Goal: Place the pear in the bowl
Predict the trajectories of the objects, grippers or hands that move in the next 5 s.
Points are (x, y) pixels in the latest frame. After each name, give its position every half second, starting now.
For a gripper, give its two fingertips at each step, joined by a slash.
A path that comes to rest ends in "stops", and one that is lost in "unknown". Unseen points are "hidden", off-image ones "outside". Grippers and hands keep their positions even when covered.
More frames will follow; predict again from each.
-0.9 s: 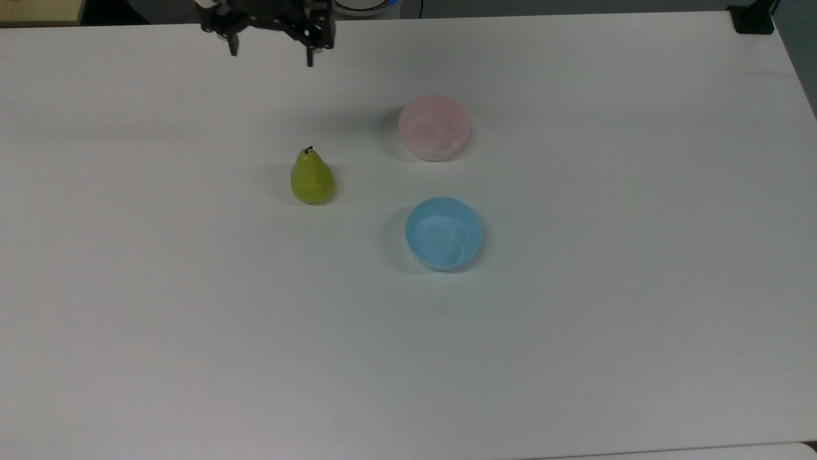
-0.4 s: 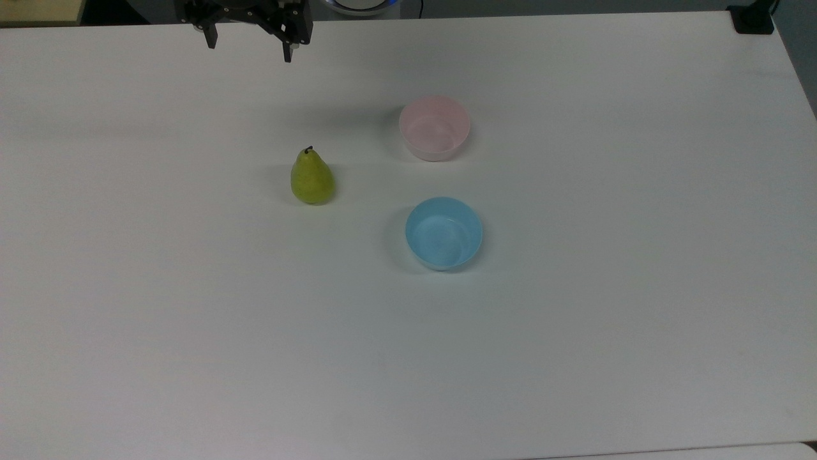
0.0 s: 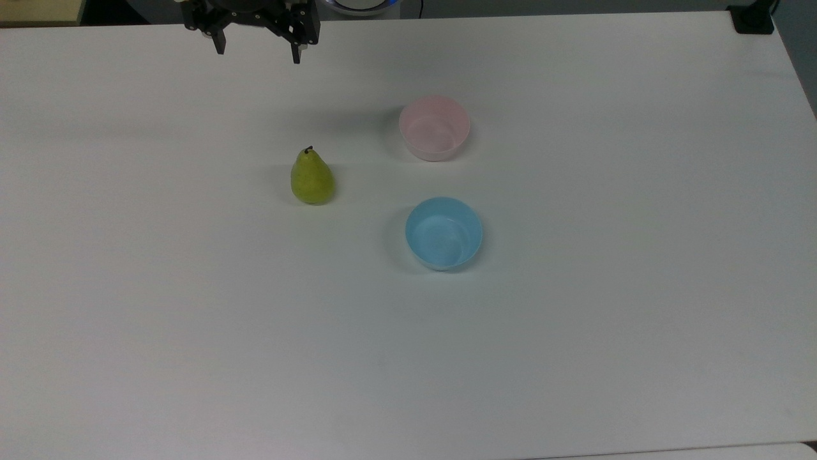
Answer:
green pear: (313, 178) (313, 178) (309, 176) (305, 175) (301, 169) (335, 122) (401, 98) (431, 105) (425, 117) stops
gripper: (228, 48)/(295, 57) (249, 116)/(312, 120) (269, 169)/(325, 170) (273, 171)/(325, 167) (281, 169)/(319, 166) (305, 116)/(345, 110) (390, 94)/(427, 82) (416, 107)/(450, 93) (423, 122)/(462, 107) (407, 116)/(458, 100) (324, 65)/(389, 58)

